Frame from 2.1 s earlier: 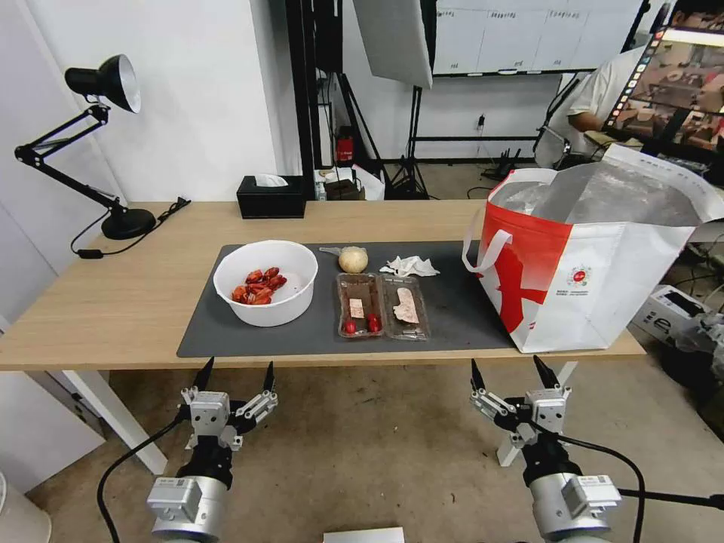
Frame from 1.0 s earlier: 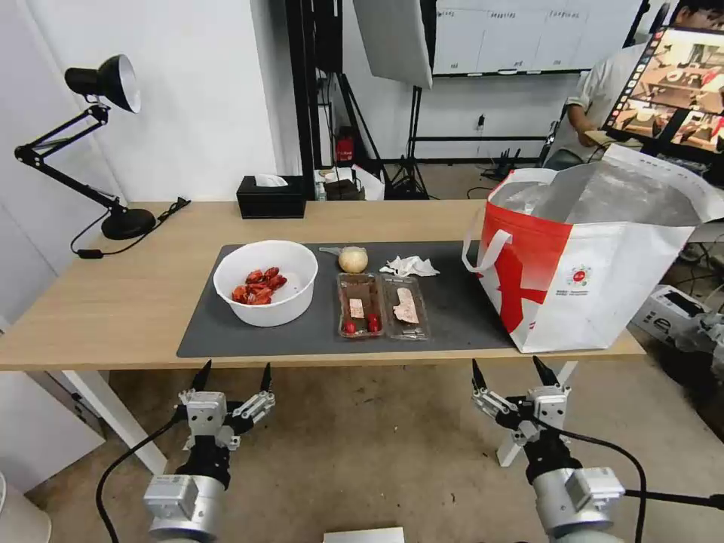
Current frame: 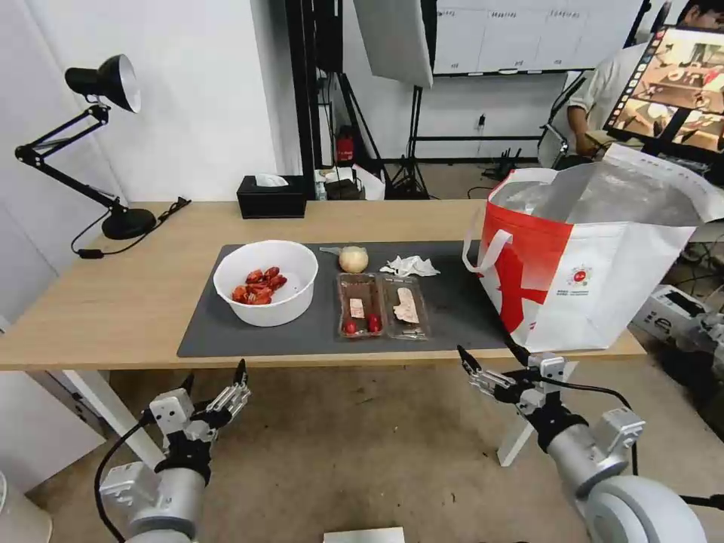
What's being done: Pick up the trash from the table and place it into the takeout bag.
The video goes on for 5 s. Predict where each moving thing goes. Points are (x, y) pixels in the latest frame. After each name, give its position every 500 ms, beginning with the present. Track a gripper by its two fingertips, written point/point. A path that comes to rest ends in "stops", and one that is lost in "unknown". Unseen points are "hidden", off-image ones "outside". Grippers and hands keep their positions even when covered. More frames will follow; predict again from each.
robot's left gripper: (190, 379)/(243, 362) (191, 375)/(244, 360) (192, 374)/(244, 358) (189, 373)/(245, 364) (188, 376)/(244, 369) (182, 381)/(239, 374) (182, 391)/(237, 381) stops
robot's right gripper: (511, 347)/(463, 353) (504, 342)/(457, 347) (502, 343)/(456, 349) (499, 348)/(457, 344) (458, 338)/(445, 310) (418, 346)/(403, 313) (393, 340)/(378, 305) (390, 344)/(374, 308) (394, 343)/(379, 306) (413, 339)/(398, 303) (420, 318)/(404, 284)

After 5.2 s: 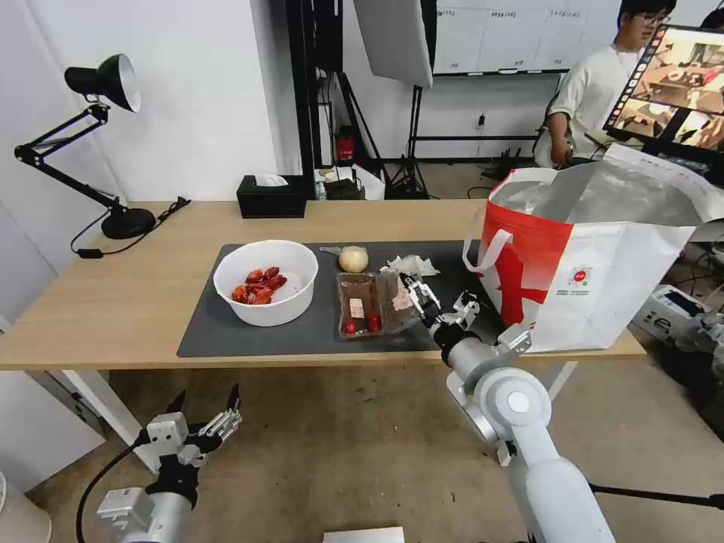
clear plastic clamshell box: (381, 300) (367, 296) (360, 299) stops
robot's left gripper: (182, 395)/(237, 386) (183, 393)/(238, 385) (180, 394)/(235, 386) (180, 393)/(235, 384) (182, 386)/(237, 379) (218, 348)/(263, 341) (240, 344)/(270, 324) (271, 344)/(292, 320) (290, 328)/(312, 304) (308, 328)/(330, 304) (327, 332)/(350, 309)
robot's right gripper: (418, 311)/(402, 277) (387, 298)/(369, 267) (363, 309)/(340, 280) (370, 299)/(348, 270) (397, 256)/(367, 261) (377, 253)/(368, 257) (350, 262)/(350, 262) (355, 266)/(355, 266) (360, 266)/(359, 266) (364, 267)/(363, 267) (366, 266)/(366, 266)

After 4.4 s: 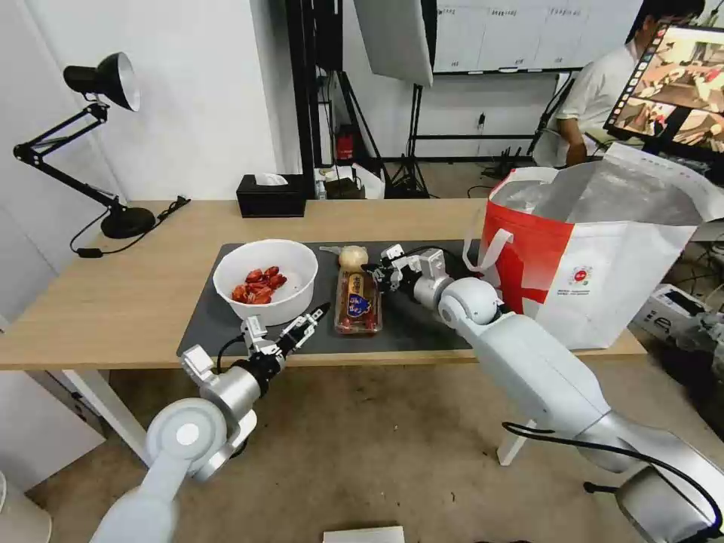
clear plastic clamshell box: (359, 300) (359, 300) (360, 300) (360, 300) (360, 300) (360, 300) (360, 300) (360, 300) (364, 301) (365, 295) (365, 285)
robot's left gripper: (305, 327)/(327, 304) (325, 332)/(347, 308) (327, 329)/(353, 306) (325, 321)/(351, 297) (333, 316)/(359, 292) (338, 318)/(365, 294) (339, 318)/(365, 295) (340, 321)/(364, 300) (347, 313)/(357, 305) (351, 312)/(351, 312) (351, 300)/(351, 299)
robot's right gripper: (363, 266)/(363, 266) (365, 266)/(365, 266) (369, 266)/(368, 266) (368, 267)/(368, 267) (366, 267)/(366, 267) (365, 271)/(365, 271) (364, 275)/(364, 275) (365, 275)/(365, 275) (365, 276)/(365, 276) (365, 275)/(365, 275) (384, 235)/(380, 237)

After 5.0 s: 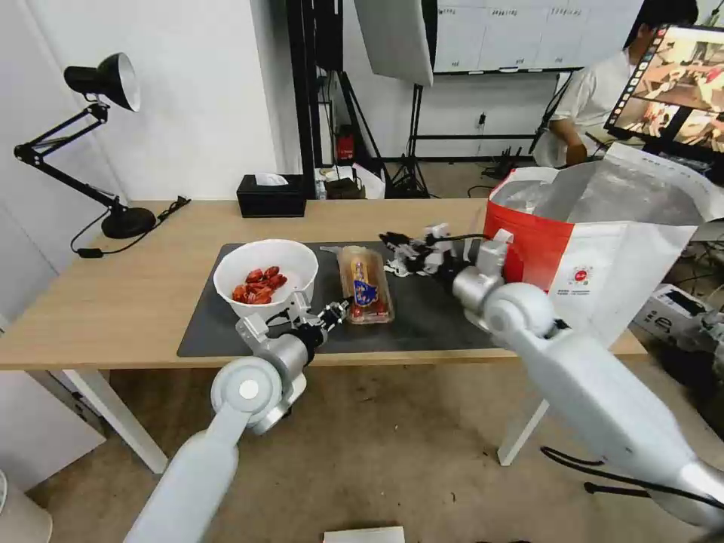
clear plastic clamshell box: (365, 285) (368, 227) (371, 169) (467, 150) (549, 138) (574, 153) hidden hidden hidden hidden hidden
robot's left gripper: (351, 300)/(351, 299) (344, 269)/(344, 268) (354, 192)/(354, 192) (436, 153)/(436, 153) (526, 155)/(526, 155) (545, 171)/(546, 171) (539, 165)/(567, 171) (439, 155)/(493, 163) (347, 200)/(395, 211) (271, 289)/(318, 302) (222, 339)/(274, 350)
robot's right gripper: (384, 235)/(380, 237) (443, 258)/(417, 268) (491, 317)/(446, 337) (513, 363)/(464, 383) (509, 368)/(459, 388) (510, 370)/(460, 389) (510, 371)/(460, 390) (510, 367)/(459, 386) (506, 362)/(456, 381) stops

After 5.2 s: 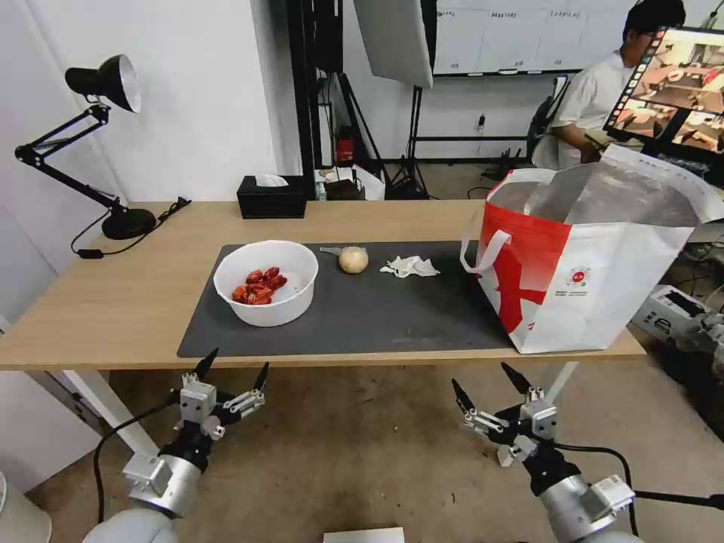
robot's left gripper: (215, 350)/(268, 362) (217, 363)/(269, 375) (216, 364)/(268, 377) (211, 363)/(263, 375) (210, 364)/(262, 375) (216, 364)/(269, 376) (216, 368)/(269, 380) (213, 369)/(266, 381) (213, 371)/(265, 382) stops
robot's right gripper: (505, 366)/(455, 382) (509, 370)/(458, 385) (508, 370)/(457, 385) (511, 368)/(459, 381) (515, 365)/(463, 375) (482, 335)/(434, 349) (442, 299)/(397, 317) (427, 277)/(384, 286) (437, 253)/(395, 257) (432, 248)/(392, 251) (431, 261)/(393, 263)

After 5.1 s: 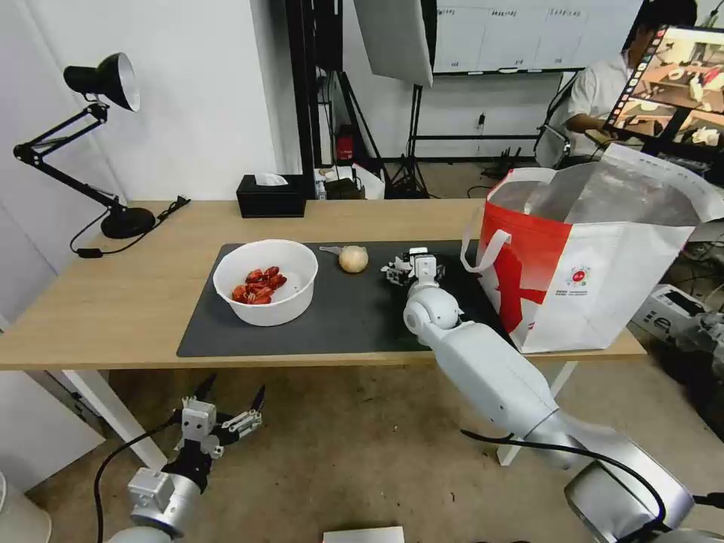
crumpled white tissue: (409, 267) (407, 267) (406, 268) (406, 266) (415, 250) (438, 216) (500, 171) (547, 162) hidden hidden hidden
robot's left gripper: (213, 376)/(264, 386) (215, 377)/(266, 387) (217, 377)/(268, 387) (218, 376)/(269, 386) (218, 374)/(270, 384) (218, 371)/(271, 382) (224, 372)/(276, 384) (232, 372)/(284, 384) (235, 375)/(288, 387) stops
robot's right gripper: (432, 262)/(394, 264) (434, 262)/(397, 264) (422, 259)/(406, 260) (412, 261)/(412, 261) (422, 240)/(422, 240) (443, 209)/(443, 209) (513, 144)/(513, 144) (576, 158)/(576, 158) (592, 173)/(570, 172) (600, 173)/(547, 171) (557, 198)/(499, 203)

